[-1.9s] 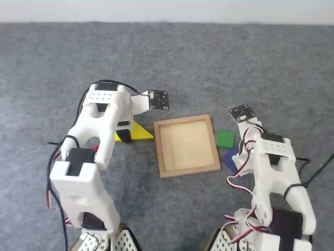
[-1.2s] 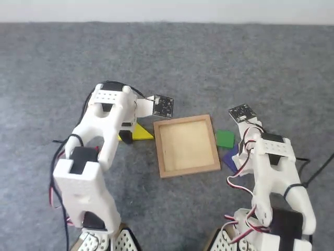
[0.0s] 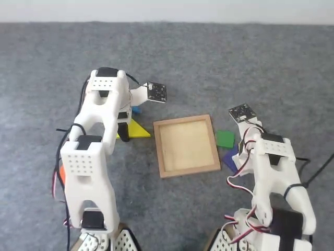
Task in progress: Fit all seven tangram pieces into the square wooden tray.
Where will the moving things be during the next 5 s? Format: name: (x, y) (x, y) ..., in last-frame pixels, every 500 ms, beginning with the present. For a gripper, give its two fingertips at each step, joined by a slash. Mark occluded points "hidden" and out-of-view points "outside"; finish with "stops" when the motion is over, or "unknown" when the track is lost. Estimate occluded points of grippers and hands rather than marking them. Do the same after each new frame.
yellow triangle: (129, 130) (134, 123) (142, 116) (152, 111) (151, 112) (150, 112) (146, 112) (142, 113) (139, 116) (138, 118) hidden
square wooden tray: (187, 146) (188, 146) (191, 145) (195, 143) stops
small light blue triangle: (134, 109) (133, 107) (134, 105) (139, 103) (141, 97) (141, 97) hidden hidden hidden hidden (141, 97)
green square: (225, 139) (226, 139) (229, 139) (235, 140) (236, 139) hidden hidden (236, 139) stops
left gripper: (126, 141)/(124, 118) (125, 133)/(123, 116) (126, 125)/(124, 115) (121, 118)/(119, 113) (86, 119)/(79, 117) (53, 151)/(46, 152) (54, 153)/(48, 154) (56, 154)/(50, 155) (56, 155)/(49, 156) (54, 155)/(48, 156) (55, 151)/(49, 152)
right gripper: (245, 160)/(253, 157) (245, 160)/(253, 157) (245, 160)/(253, 157) (244, 159)/(251, 156) (225, 145)/(233, 142) (172, 110)/(179, 105) (160, 117)/(166, 112) (147, 123)/(153, 119) (133, 135)/(139, 130) (152, 127)/(158, 122) (136, 126)/(141, 121)

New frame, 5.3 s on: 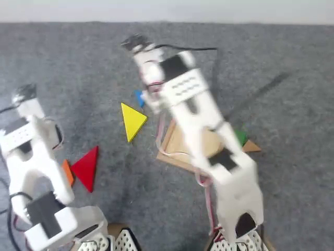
yellow triangle: (132, 121) (132, 121) (132, 121) (132, 121) (132, 121) (132, 121) (132, 121) (132, 121) (134, 118) (138, 114) (149, 121)
left gripper: (56, 144)/(50, 145) (133, 116)/(123, 116) (140, 115)/(122, 116) (147, 114)/(121, 117) (153, 114)/(120, 117) (152, 116)/(121, 119) (151, 119)/(122, 120) (149, 120)/(122, 121) (145, 117)/(124, 118) (143, 113)/(131, 113) (153, 120)/(145, 119)
right gripper: (157, 107)/(163, 103) (234, 140)/(242, 138) (232, 144)/(240, 142) (230, 148)/(238, 146) (229, 152)/(236, 150) stops

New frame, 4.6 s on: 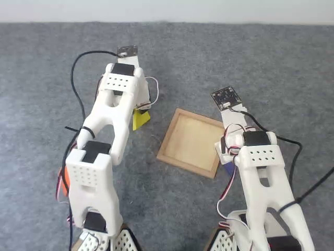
yellow triangle: (138, 113) (151, 123) (161, 132) (182, 139) (188, 143) (183, 142) (181, 141) stops
left gripper: (143, 112)/(133, 112) (156, 122)/(148, 121) (166, 131)/(158, 129) (188, 136)/(182, 133) (203, 149)/(183, 136) (195, 139)/(168, 127) (181, 136)/(158, 128) (167, 138)/(152, 133) (153, 139)/(145, 138) (160, 133)/(152, 132) (159, 142)/(151, 139)
right gripper: (228, 152)/(236, 150) (228, 152)/(236, 150) (231, 152)/(238, 150) (242, 147)/(250, 146) (245, 146)/(253, 145) (245, 146)/(253, 145) (235, 151)/(242, 149) (221, 156)/(228, 152) (208, 161)/(214, 156) (199, 165)/(206, 161) (201, 164)/(208, 161)

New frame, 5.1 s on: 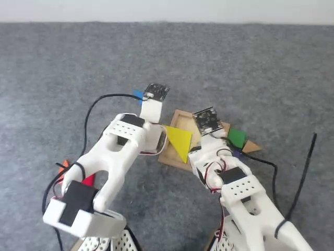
yellow triangle: (180, 140) (186, 140) (188, 140) (190, 140) (189, 140) (181, 139) (180, 139) (172, 142) (164, 144) (159, 146) (159, 146)
square wooden tray: (195, 144) (195, 144) (195, 144) (195, 144) (195, 144) (195, 144) (193, 144) (186, 146) (179, 149) (175, 150) (175, 150)
left gripper: (159, 144)/(151, 142) (171, 133)/(164, 131) (162, 125)/(155, 124) (148, 121)/(140, 120) (114, 133)/(105, 133) (95, 152)/(87, 153) (90, 155)/(82, 156) (86, 161)/(77, 162) (82, 167)/(73, 167) (91, 176)/(72, 174) (100, 182)/(70, 179)
right gripper: (201, 163)/(209, 161) (201, 163)/(209, 160) (210, 160)/(218, 158) (214, 160)/(221, 158) (197, 167)/(204, 164) (188, 159)/(195, 155) (199, 143)/(206, 140) (195, 137)/(203, 134) (192, 131)/(200, 128) stops

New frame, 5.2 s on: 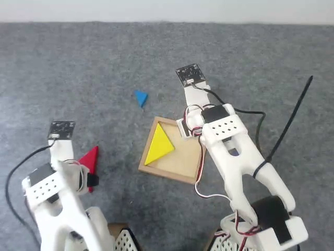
red triangle: (87, 168) (87, 168) (88, 170) (88, 170) (88, 169) (97, 158) (111, 139) (119, 128) (124, 122) (128, 117) (130, 118)
left gripper: (98, 181)/(68, 180) (98, 169)/(72, 167) (110, 160)/(81, 155) (107, 156)/(76, 149) (97, 183)/(73, 166) (100, 183)/(83, 165) (111, 161)/(99, 147) (114, 139)/(104, 131) (110, 119)/(101, 116) (109, 105)/(101, 106) (116, 120)/(109, 121)

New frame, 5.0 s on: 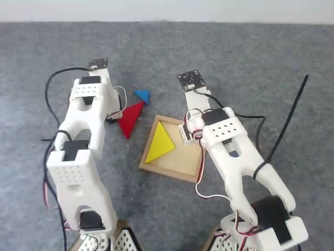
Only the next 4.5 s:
red triangle: (130, 118) (132, 124) (134, 130) (135, 135) (137, 137) (137, 137) (135, 139) hidden hidden hidden
left gripper: (116, 120)/(109, 121) (119, 124)/(112, 124) (122, 127)/(115, 128) (105, 134)/(97, 135) (57, 146)/(50, 149) (56, 150)/(49, 153) (52, 154)/(45, 156) (50, 156)/(43, 158) stops
right gripper: (192, 135)/(199, 132) (192, 136)/(199, 133) (192, 136)/(199, 133) (179, 136)/(187, 133) (147, 136)/(154, 132) (133, 131)/(141, 130) (115, 140)/(123, 139) (113, 145)/(121, 143) (110, 146)/(118, 143) (110, 147)/(118, 143)

